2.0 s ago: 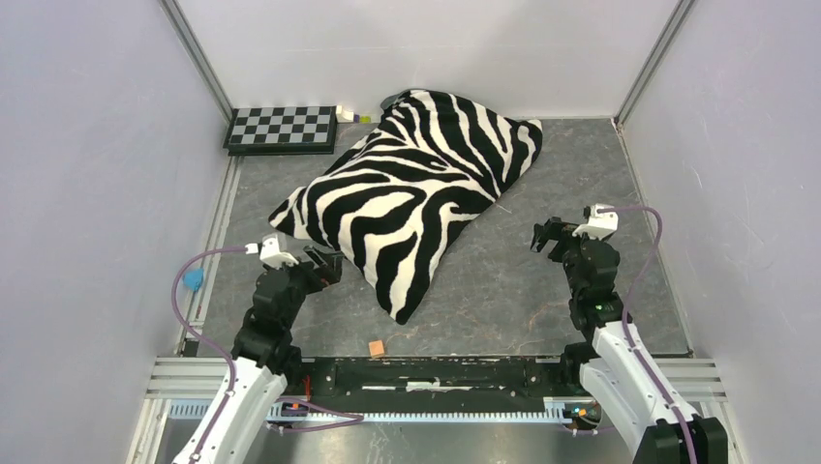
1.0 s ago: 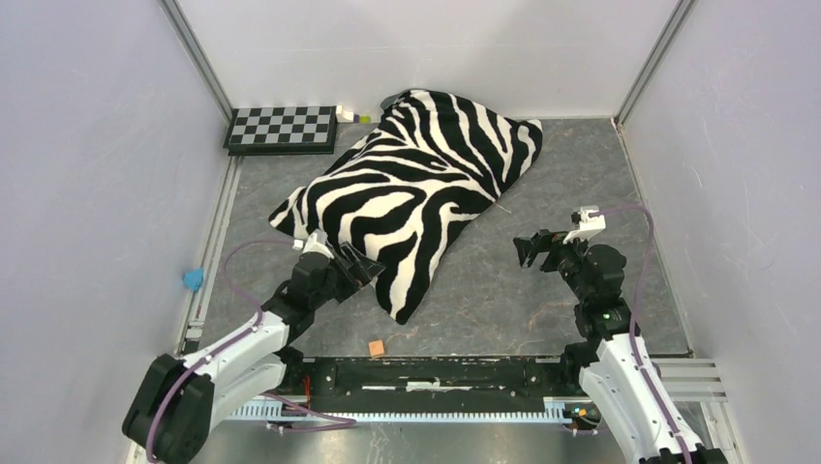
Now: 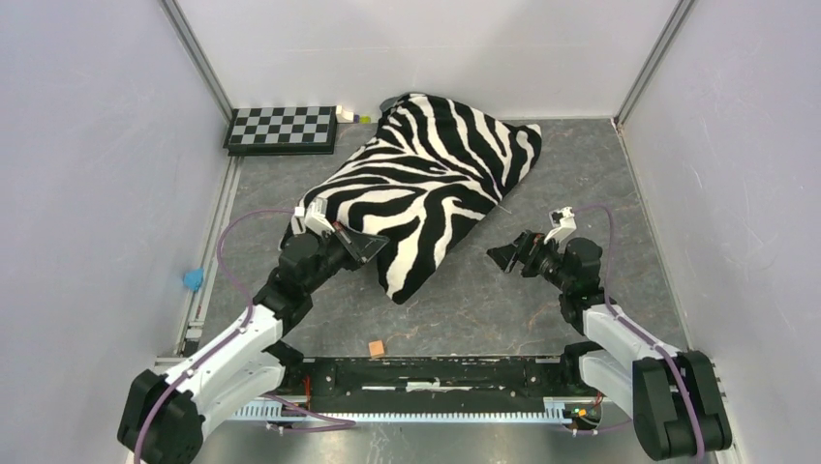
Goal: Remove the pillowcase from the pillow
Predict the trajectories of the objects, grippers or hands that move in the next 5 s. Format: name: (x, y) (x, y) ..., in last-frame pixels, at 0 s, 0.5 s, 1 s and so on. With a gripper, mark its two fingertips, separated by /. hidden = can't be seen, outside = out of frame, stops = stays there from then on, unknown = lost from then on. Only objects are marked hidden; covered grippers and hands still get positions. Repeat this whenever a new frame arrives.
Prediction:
zebra and grey pillowcase: (417, 187) (421, 194) (424, 200) (424, 201) (436, 191) (450, 184) (429, 185) (417, 196) (417, 196) (413, 195) (415, 217)
robot's left gripper: (387, 239)/(387, 239) (393, 250)/(393, 250) (391, 256)/(391, 256) (384, 257)/(384, 257) (366, 220)/(366, 220) (341, 192)/(341, 192) (310, 201)/(317, 174) (302, 227)/(317, 203) (333, 251)/(349, 230) (344, 251)/(360, 232) (333, 235)/(352, 216)
robot's right gripper: (489, 250)/(510, 251) (487, 228)/(502, 246) (479, 216)/(485, 229) (490, 198)/(490, 198) (516, 137)/(516, 137) (475, 93)/(478, 93) (493, 110)/(530, 105) (537, 140)/(574, 140) (522, 154)/(551, 159) (530, 171)/(530, 171) (471, 211)/(471, 211)

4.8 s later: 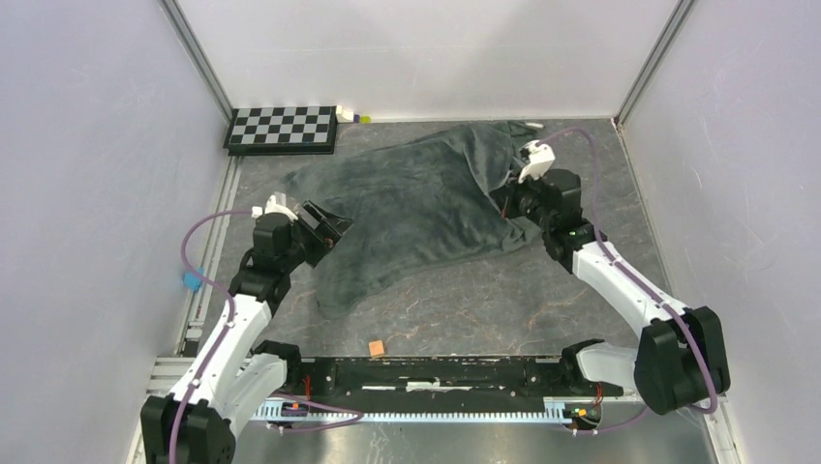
zebra and grey pillowcase: (413, 206) (419, 238) (419, 238) (419, 238) (419, 238) (407, 236) (389, 237) (372, 241) stops
white and yellow pillow: hidden hidden hidden hidden hidden hidden (394, 238) (377, 243) stops
robot's left gripper: (334, 242)/(352, 222) (365, 238)/(389, 229) (391, 249)/(417, 248) (454, 249)/(483, 260) (483, 259)/(499, 265) (441, 255)/(441, 255) (393, 261)/(393, 261) (384, 271)/(391, 272) (419, 271)/(433, 280) (431, 280)/(451, 294) (413, 274)/(438, 289)
robot's right gripper: (492, 191)/(492, 191) (440, 247)/(457, 234) (505, 246)/(543, 241) (544, 245)/(584, 254) (557, 238)/(596, 250) (513, 250)/(550, 248) (471, 276)/(500, 268) (460, 278)/(484, 274) (454, 281)/(474, 278) (460, 287)/(473, 285) (452, 293)/(467, 291)

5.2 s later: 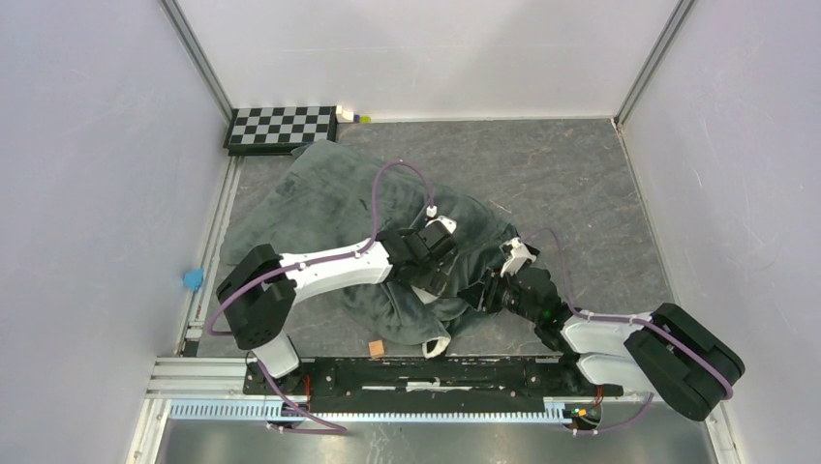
white and yellow pillow: (376, 245) (376, 244) (378, 237) (382, 232) (377, 243) (373, 249) (374, 249) (376, 249) (381, 247) (383, 252) (388, 256)
robot's left gripper: (408, 272)/(434, 285) (415, 270)/(415, 270) (417, 242)/(417, 242) (408, 257)/(408, 257) (405, 267)/(405, 267) (406, 266)/(406, 266) (406, 266)/(406, 266) (407, 267)/(407, 267) (406, 266)/(406, 266) (411, 271)/(411, 271) (422, 270)/(422, 270)
robot's right gripper: (457, 293)/(464, 292) (468, 295)/(468, 295) (473, 278)/(473, 278) (486, 245)/(486, 245) (470, 253)/(491, 240) (473, 253)/(500, 236) (462, 260)/(486, 237) (466, 232)/(493, 220) (486, 219)/(510, 216) (460, 209)/(475, 208) (485, 191)/(510, 193)

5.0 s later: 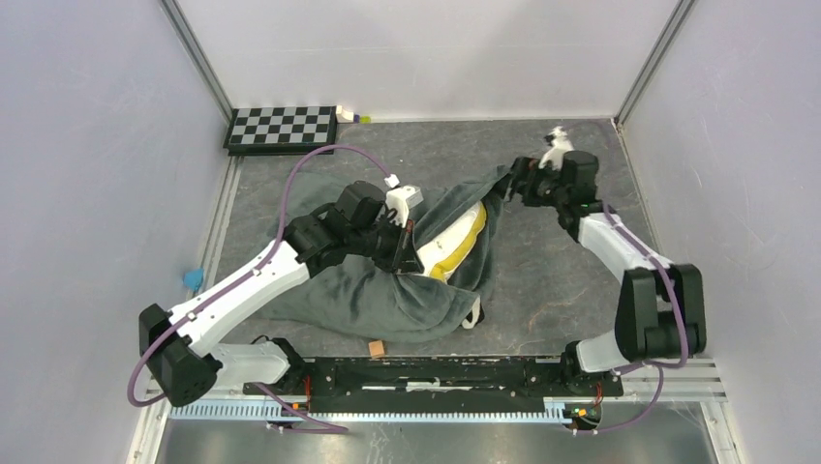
white and yellow pillow: (389, 256) (391, 259) (391, 259) (391, 259) (389, 263) (387, 267) (389, 267) (394, 265) (401, 259) (407, 250) (408, 239)
robot's left gripper: (423, 269)/(423, 269) (428, 262)/(428, 262) (432, 261)/(432, 261) (433, 261)/(433, 261) (423, 263)/(441, 270) (428, 223)/(456, 238) (439, 232)/(454, 242) (448, 197)/(449, 197) (393, 216)/(393, 216) (391, 205)/(416, 211) (414, 268)/(440, 285)
robot's right gripper: (492, 187)/(518, 190) (511, 202)/(534, 211) (467, 235)/(482, 246) (447, 243)/(462, 258) (446, 254)/(446, 254) (448, 262)/(448, 262) (447, 262)/(447, 262) (449, 266)/(449, 266) (475, 244)/(475, 244) (470, 228)/(470, 228) (456, 208)/(456, 208)

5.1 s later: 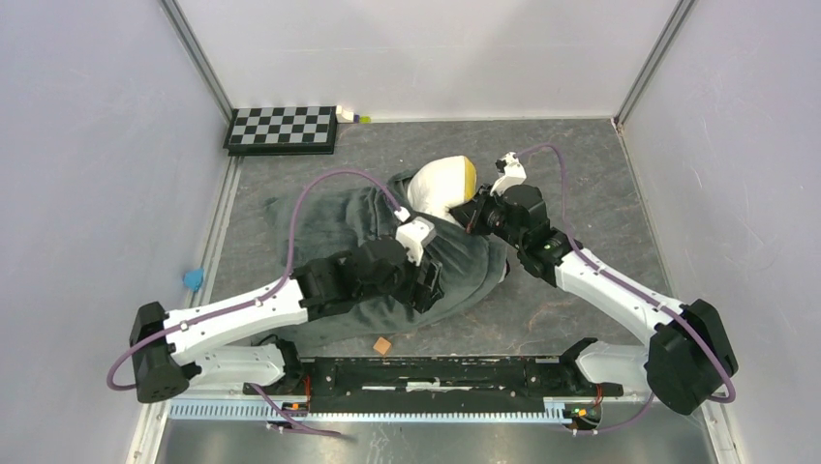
zebra and grey pillowcase: (377, 261) (376, 258) (399, 242) (405, 226) (423, 221) stops
white and yellow pillow: (408, 236) (411, 233) (443, 224) (472, 212) (493, 217) (493, 221) (493, 222) (493, 222) (493, 222) (494, 222) (501, 217)
robot's left gripper: (417, 274)/(443, 292) (429, 289)/(433, 292) (404, 292)/(404, 292) (371, 262)/(371, 262) (356, 242)/(390, 239) (350, 218)/(381, 209) (361, 231)/(388, 223) (365, 231)/(391, 224) (373, 227)/(379, 225) (369, 222)/(372, 221) (331, 209)/(331, 209)
robot's right gripper: (455, 209)/(455, 209) (460, 207)/(460, 207) (508, 190)/(509, 190) (549, 185)/(549, 185) (552, 180)/(578, 194) (531, 215)/(564, 223) (542, 230)/(577, 238) (538, 241)/(573, 249) (552, 241)/(552, 241) (552, 241)/(552, 241) (559, 225)/(559, 225)

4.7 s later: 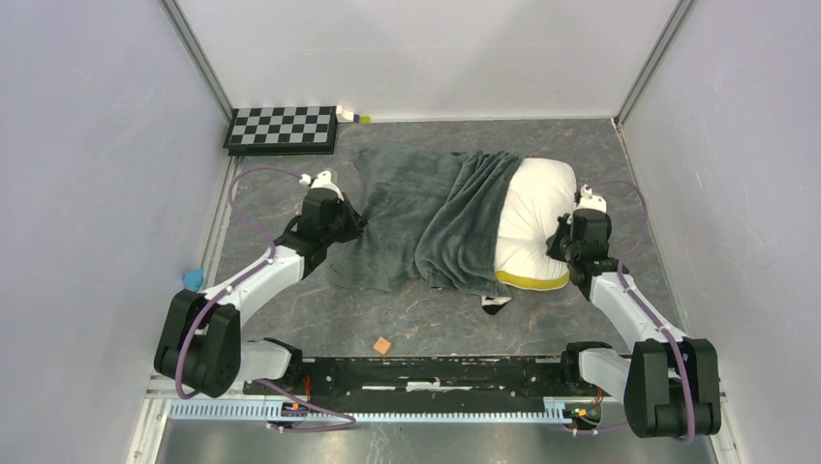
zebra and grey pillowcase: (423, 220) (428, 227) (432, 234) (422, 238) (422, 238) (417, 239) (405, 240) (393, 242) (382, 241) stops
white and yellow pillow: (493, 222) (509, 213) (526, 224) (520, 229) (520, 229) (515, 230) (505, 231) (495, 233) (477, 233) (468, 233) (468, 233)
robot's left gripper: (364, 220)/(364, 220) (305, 226)/(305, 226) (282, 228)/(283, 227) (315, 192)/(337, 171) (341, 216)/(366, 196) (343, 223)/(362, 198) (349, 219)/(349, 219) (290, 227)/(290, 227) (258, 198)/(258, 198) (275, 187)/(275, 187) (275, 186)/(275, 186)
robot's right gripper: (552, 241)/(552, 241) (586, 209)/(586, 209) (601, 211)/(616, 225) (582, 180)/(609, 202) (542, 203)/(565, 229) (542, 212)/(565, 237) (546, 212)/(569, 237) (578, 215)/(598, 244) (582, 215)/(607, 240) (525, 205)/(556, 208) (534, 219)/(537, 219)

